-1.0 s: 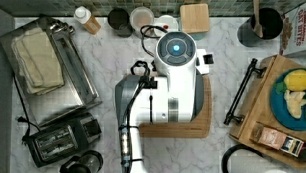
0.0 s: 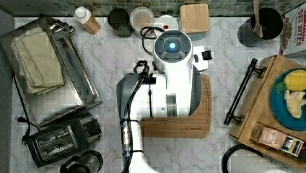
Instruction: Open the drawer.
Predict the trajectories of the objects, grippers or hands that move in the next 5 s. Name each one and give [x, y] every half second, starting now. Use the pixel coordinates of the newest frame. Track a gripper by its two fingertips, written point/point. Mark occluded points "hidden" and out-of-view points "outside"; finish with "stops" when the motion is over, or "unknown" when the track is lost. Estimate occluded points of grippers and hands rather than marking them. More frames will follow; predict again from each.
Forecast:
gripper: [185, 83]/[165, 70] [193, 71]/[171, 63] [224, 78]/[201, 71] [247, 83]/[226, 73] [253, 81]/[231, 74] [251, 87]/[229, 82] [252, 89]/[230, 83] [252, 91]/[232, 84] [247, 91]/[228, 82] [245, 91]/[227, 83] [239, 91]/[220, 83]

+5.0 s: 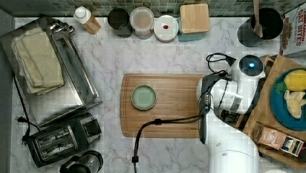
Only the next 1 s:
wooden drawer with black handle: [268, 106] [251, 98] [234, 89]
gripper: [239, 91]/[220, 83] [220, 82]/[204, 71] [202, 74]/[186, 63]

